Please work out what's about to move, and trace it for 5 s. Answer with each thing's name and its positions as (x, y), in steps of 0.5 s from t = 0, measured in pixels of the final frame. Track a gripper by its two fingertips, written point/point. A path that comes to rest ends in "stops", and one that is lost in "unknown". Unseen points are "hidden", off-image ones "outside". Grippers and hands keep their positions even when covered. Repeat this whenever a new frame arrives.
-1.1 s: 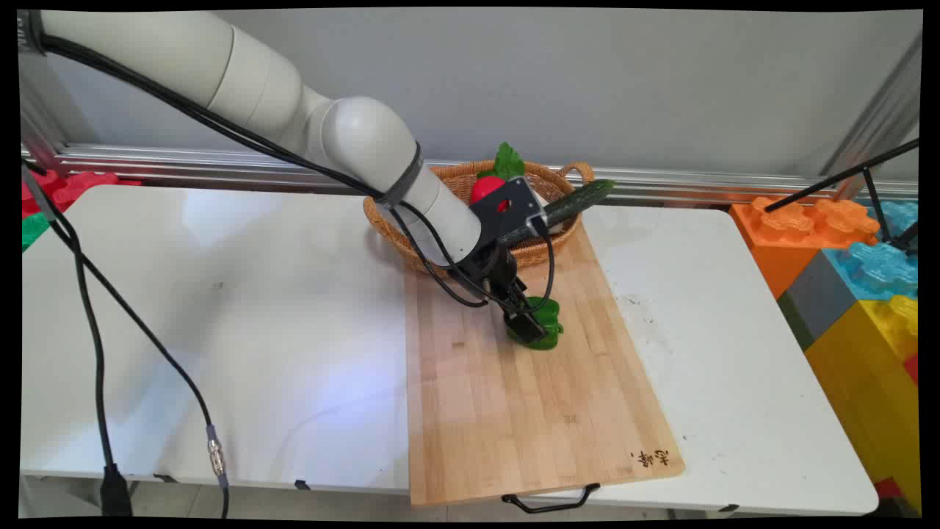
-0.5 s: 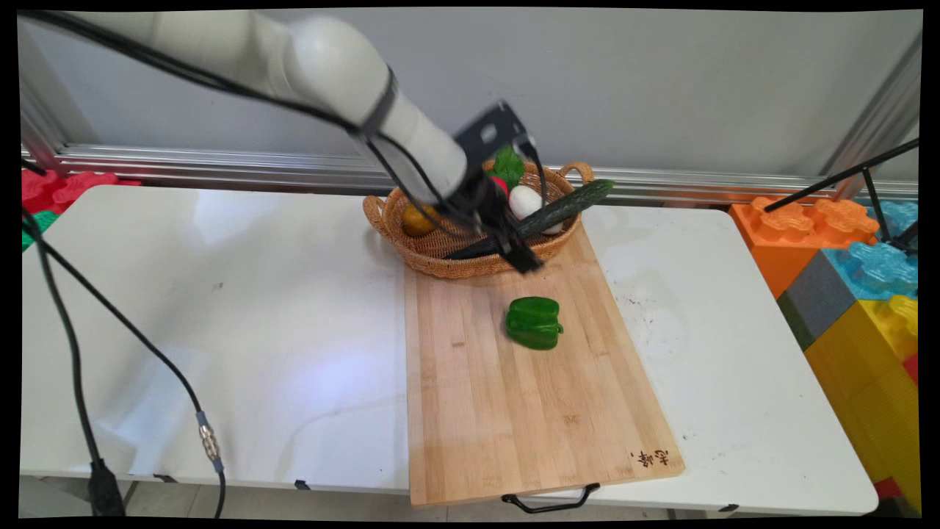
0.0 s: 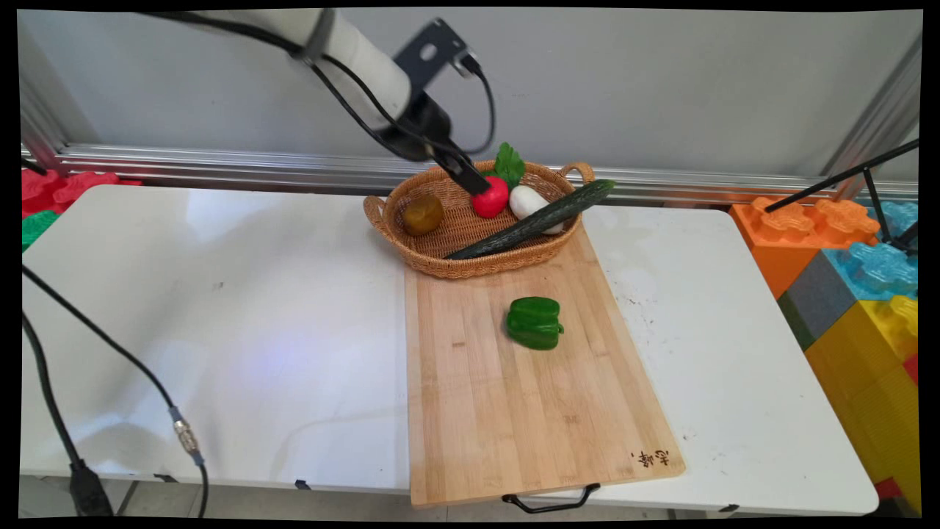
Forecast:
brown potato: (423, 215) (423, 215) (423, 215) (423, 215) (424, 215) (428, 219) (436, 220) (457, 206) (475, 212) (463, 259) (443, 295)
black robot gripper: (482, 190)/(476, 173) (436, 169)/(433, 157) (437, 195)/(433, 181) (443, 211)/(437, 195) (447, 215)/(441, 199) (448, 219)/(442, 203) (453, 222)/(447, 206) (473, 210)/(466, 193) (489, 219)/(481, 199) (474, 270)/(467, 245) (451, 307)/(446, 281)

